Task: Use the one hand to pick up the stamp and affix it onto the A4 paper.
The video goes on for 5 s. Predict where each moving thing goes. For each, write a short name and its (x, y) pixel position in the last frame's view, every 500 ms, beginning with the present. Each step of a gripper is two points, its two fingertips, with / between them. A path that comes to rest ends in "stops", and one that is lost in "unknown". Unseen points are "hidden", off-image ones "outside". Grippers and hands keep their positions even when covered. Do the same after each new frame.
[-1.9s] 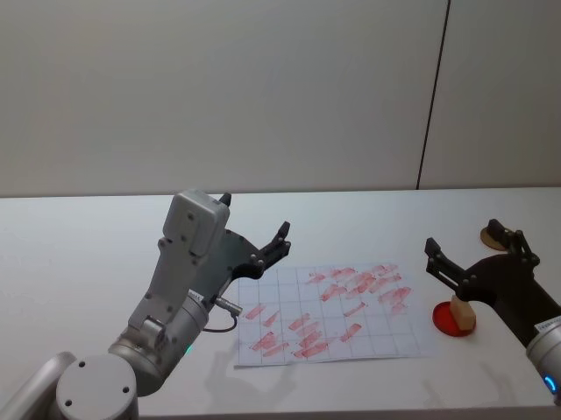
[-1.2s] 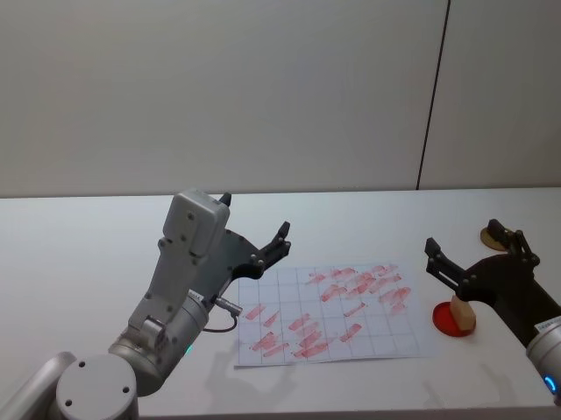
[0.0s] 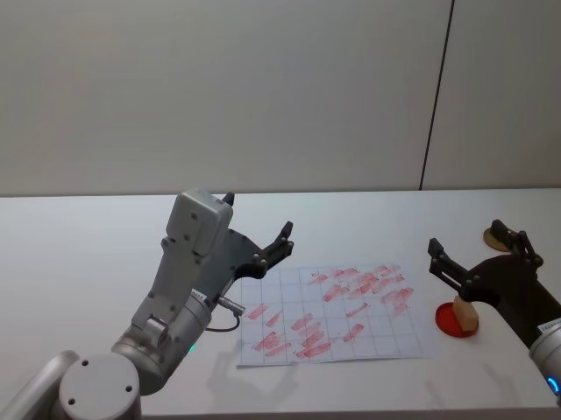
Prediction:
wooden stamp: (465, 313) (465, 313) (465, 313) (465, 313) (464, 313) (463, 312) (464, 312) (466, 313) (468, 315) (469, 311) (462, 286)
robot's right gripper: (430, 246)/(488, 228) (430, 248)/(488, 231) (433, 258)/(489, 245) (450, 277)/(505, 268) (462, 291)/(516, 285) (456, 299)/(508, 295) (444, 306)/(492, 301) (443, 309)/(471, 305) (455, 313)/(466, 311) (458, 317)/(470, 316) (456, 298)/(468, 297)

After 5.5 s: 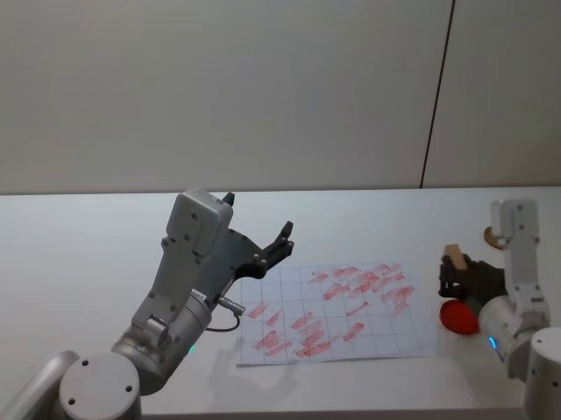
wooden stamp: (456, 262) (410, 290) (386, 315) (381, 330) (383, 332) (385, 330) (386, 298) (396, 256) (432, 249) (466, 269) (469, 288)
robot's right gripper: (443, 261)/(455, 259) (398, 286)/(410, 283) (375, 321)/(385, 318) (372, 334)/(383, 330) (373, 337)/(384, 334) (375, 337)/(386, 334) (373, 304)/(385, 301) (382, 251)/(394, 249) (423, 249)/(435, 247) (457, 270)/(469, 269) (461, 289)/(473, 287)

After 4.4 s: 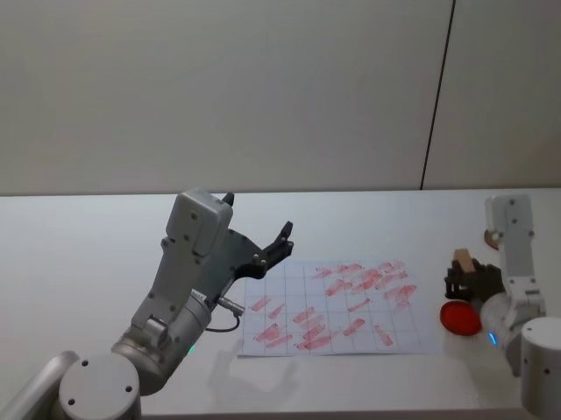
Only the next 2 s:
wooden stamp: (465, 265) (470, 285) (465, 298) (463, 309) (465, 312)
robot's right gripper: (453, 265)/(465, 264) (462, 286)/(473, 285) (459, 298)/(470, 296) (444, 306)/(469, 303) (432, 290)/(481, 284)

